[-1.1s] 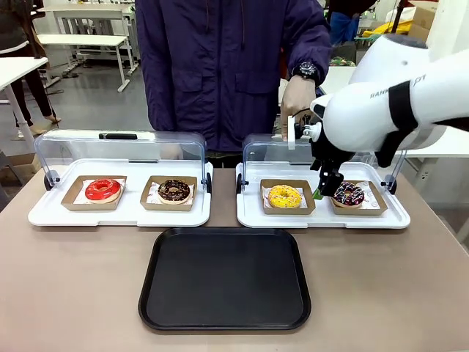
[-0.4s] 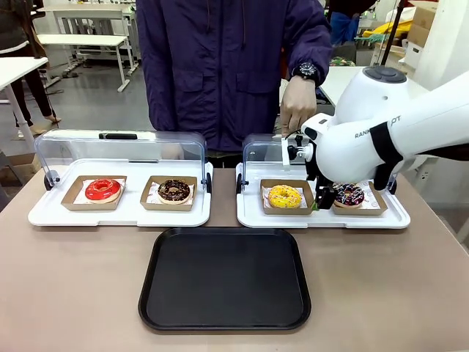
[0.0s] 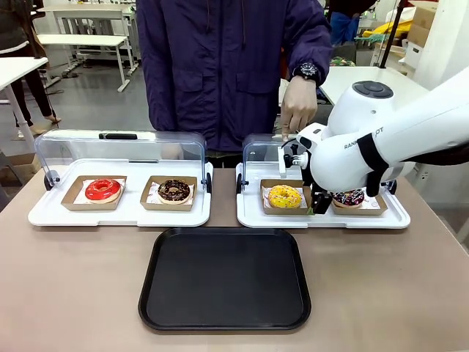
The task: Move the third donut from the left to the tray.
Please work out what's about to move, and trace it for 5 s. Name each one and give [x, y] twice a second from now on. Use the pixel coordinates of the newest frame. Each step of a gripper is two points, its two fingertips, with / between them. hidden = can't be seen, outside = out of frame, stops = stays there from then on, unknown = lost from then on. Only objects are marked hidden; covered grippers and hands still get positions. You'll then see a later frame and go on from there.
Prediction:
yellow donut in paper box: [287, 197] [287, 197] [287, 197] [285, 197] [285, 193] [284, 191] [284, 185] [284, 179] [274, 184] [252, 201] [232, 229]
robot's right gripper: [307, 187]/[310, 213] [305, 189]/[309, 215] [306, 192]/[310, 217] [304, 207]/[304, 211] [303, 204]/[304, 212] [304, 208]/[304, 209] [305, 206]/[305, 207] [309, 196]/[309, 196] [299, 205]/[299, 206] [278, 223]/[278, 224] [258, 254]/[258, 254]

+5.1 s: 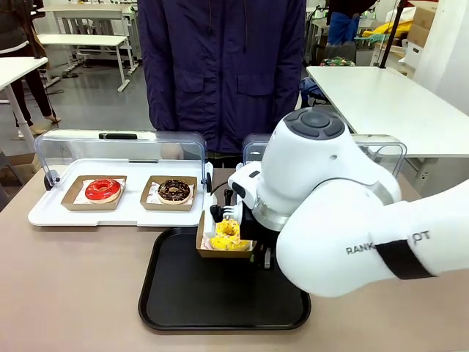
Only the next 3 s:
yellow donut in paper box: [228, 235] [221, 253] [223, 258] stops
robot's right gripper: [255, 258]/[255, 259] [247, 277]/[247, 277] [248, 283]/[248, 283] [249, 267]/[249, 297] [251, 257]/[251, 293] [257, 237]/[258, 278] [259, 236]/[260, 277]

